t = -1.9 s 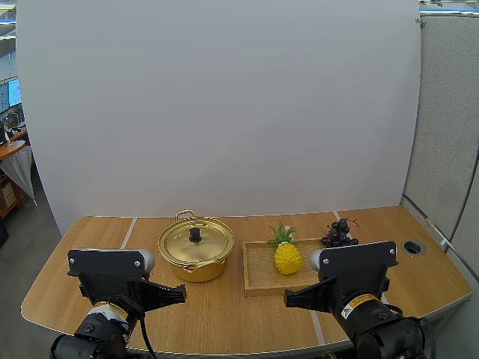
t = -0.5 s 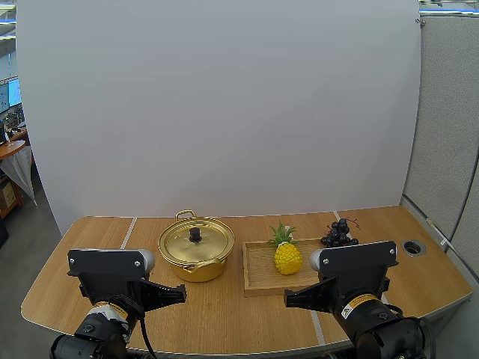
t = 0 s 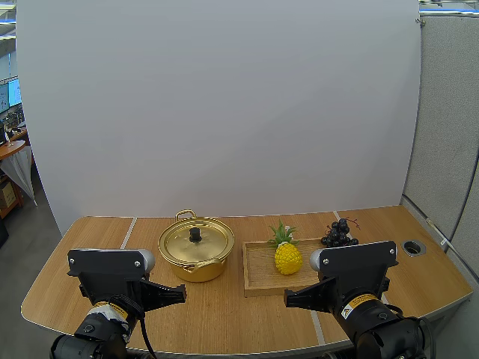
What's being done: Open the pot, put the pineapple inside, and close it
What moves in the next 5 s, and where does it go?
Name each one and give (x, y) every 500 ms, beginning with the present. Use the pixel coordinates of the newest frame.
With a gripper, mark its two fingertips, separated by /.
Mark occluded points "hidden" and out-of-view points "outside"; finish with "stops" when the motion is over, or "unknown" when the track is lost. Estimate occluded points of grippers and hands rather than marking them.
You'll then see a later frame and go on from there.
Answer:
left gripper: (135, 259)/(139, 259) (135, 259)/(139, 259) (135, 259)/(139, 259) (135, 259)/(139, 259) (135, 259)/(139, 259) (135, 259)/(139, 259) (128, 244)/(132, 244) (116, 218)/(121, 218) (105, 189)/(111, 189) (118, 188)/(123, 188) (127, 179)/(138, 179)
right gripper: (328, 260)/(332, 260) (328, 260)/(332, 260) (328, 260)/(332, 260) (328, 260)/(332, 260) (328, 260)/(332, 260) (328, 260)/(332, 260) (330, 251)/(335, 250) (334, 235)/(339, 235) (340, 210)/(346, 210) (336, 210)/(342, 210) (323, 224)/(336, 224)

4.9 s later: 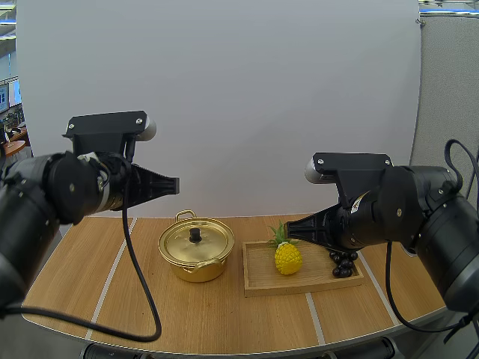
gold pot lid: (196, 241) (196, 241) (196, 241) (196, 241) (196, 241) (196, 241) (194, 236) (189, 138) (169, 35) hidden hidden
left gripper: (127, 178)/(132, 178) (124, 183)/(160, 181) (145, 225)/(176, 236) (175, 224)/(199, 234) (183, 230)/(199, 237) (190, 235)/(200, 238) (189, 230)/(199, 233) (183, 132)/(192, 135) (161, 28)/(172, 33) outside outside
right gripper: (327, 225)/(333, 225) (307, 221)/(346, 221) (307, 222)/(346, 222) (307, 222)/(346, 222) (307, 222)/(346, 222) (307, 222)/(346, 222) (307, 222)/(346, 222) (307, 222)/(346, 222) (307, 222)/(346, 222) (297, 230)/(336, 229) (285, 224)/(323, 223)

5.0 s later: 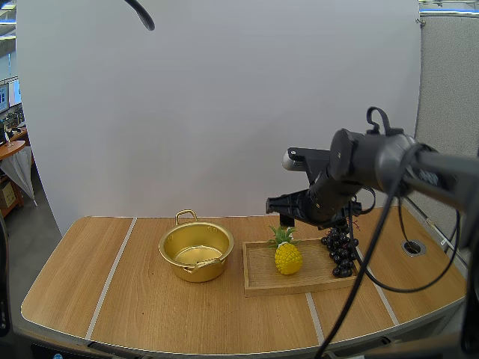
toy pineapple: (287, 251) (287, 251) (287, 251) (287, 251) (287, 251) (284, 238) (236, 199) (215, 210) (204, 235) (201, 245) (199, 252)
right gripper: (285, 224)/(323, 223) (279, 235)/(314, 233) (273, 242)/(308, 240) (272, 254)/(305, 250) (274, 261)/(302, 258) (273, 251)/(299, 247) (228, 216)/(254, 208) (208, 227)/(234, 217) (198, 250)/(222, 240) (196, 259)/(219, 249) (192, 263)/(224, 250)

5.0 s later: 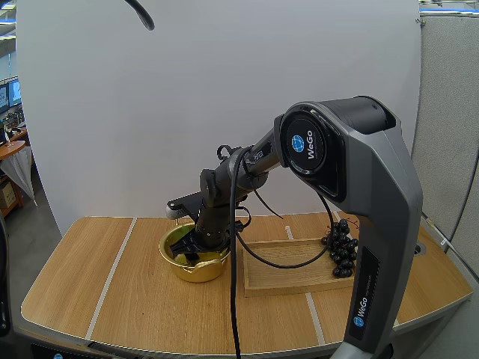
gold pot lid: hidden hidden hidden hidden hidden hidden hidden hidden hidden (178, 127) (183, 190)
left gripper: outside outside outside outside outside outside outside outside outside (171, 119)/(182, 123) (176, 184)/(187, 188)
right gripper: (192, 263)/(224, 250) (189, 256)/(222, 243) (189, 212)/(226, 199) (228, 228)/(266, 214) (260, 230)/(277, 224) (279, 231)/(285, 230) stops

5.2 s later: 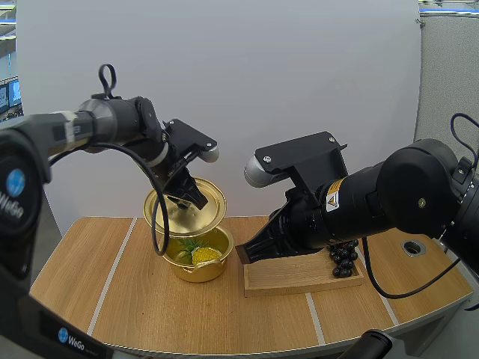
gold pot lid: (185, 207) (194, 227) (195, 239) stops
left gripper: (178, 201)/(189, 206) (189, 222)/(198, 226) (189, 233)/(199, 236) (189, 235)/(200, 238) (166, 170)/(184, 176) (143, 104)/(169, 114) (120, 39)/(153, 52) (94, 56)/(138, 68) (69, 74)/(123, 84) (45, 106)/(107, 108) (37, 134)/(97, 129)
right gripper: (280, 232)/(285, 230) (280, 232)/(285, 230) (280, 232)/(285, 230) (280, 232)/(285, 230) (280, 232)/(285, 230) (280, 232)/(285, 230) (280, 232)/(285, 230) (295, 205)/(301, 204) (310, 178)/(316, 177) (332, 152)/(338, 152) (355, 133)/(362, 133)

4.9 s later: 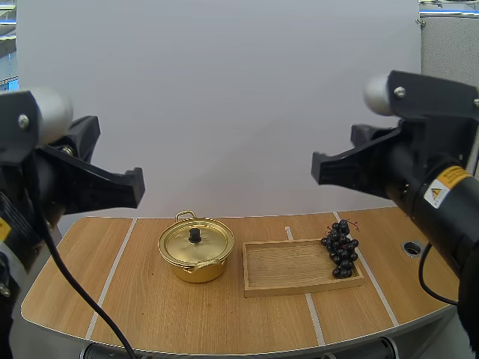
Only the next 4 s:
left gripper: (31, 127)/(93, 121) (61, 162)/(113, 159) (101, 219)/(137, 220) (120, 246)/(145, 248) (129, 252)/(144, 253) (138, 258)/(142, 258) stops
right gripper: (356, 130)/(362, 130) (352, 146)/(359, 147) (335, 221)/(340, 221) (331, 252)/(336, 252) (330, 255)/(335, 255) (329, 259)/(334, 259) (325, 261)/(330, 261) stops

